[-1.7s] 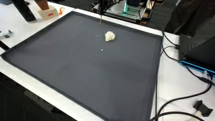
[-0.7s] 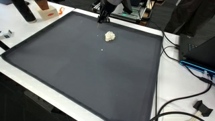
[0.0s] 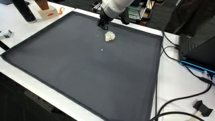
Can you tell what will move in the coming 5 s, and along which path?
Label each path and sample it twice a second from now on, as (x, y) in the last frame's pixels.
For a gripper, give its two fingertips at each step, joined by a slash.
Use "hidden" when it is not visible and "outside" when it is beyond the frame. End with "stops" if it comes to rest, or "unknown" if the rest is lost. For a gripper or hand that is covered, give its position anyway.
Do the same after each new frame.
thin wooden stick: (99, 27) (99, 28) (99, 29) (98, 30) hidden hidden hidden (99, 27) (101, 26) (104, 28) (109, 29)
gripper: (99, 24)/(99, 26) (99, 26)/(99, 28) (98, 27)/(98, 29) (98, 27)/(98, 29) (98, 26)/(98, 28) (98, 25)/(99, 27) (98, 24)/(99, 26) (99, 24)/(100, 26) (101, 21)/(103, 23) (103, 22)/(105, 23) (106, 24)/(108, 24)

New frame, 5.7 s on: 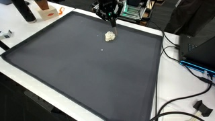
thin wooden stick: (115, 30) (123, 34) (124, 37) (122, 37) (120, 37) (119, 37) (118, 38) (118, 38) (117, 38) (116, 36) (112, 31)
gripper: (112, 25)/(114, 25) (119, 30)/(121, 29) (120, 33)/(122, 32) (119, 34)/(121, 33) (116, 34)/(118, 33) (114, 34)/(116, 34) (113, 35)/(115, 35) (113, 35)/(114, 35) (112, 35)/(114, 35) (112, 33)/(113, 32) (109, 26)/(111, 26)

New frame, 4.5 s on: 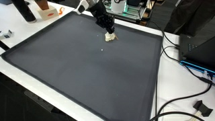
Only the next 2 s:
thin wooden stick: (116, 36) (111, 30) (109, 26) (108, 23) (109, 21)
gripper: (112, 32)/(113, 32) (109, 26)/(111, 26) (106, 21)/(108, 21) (106, 17)/(108, 17) (107, 16)/(109, 16)

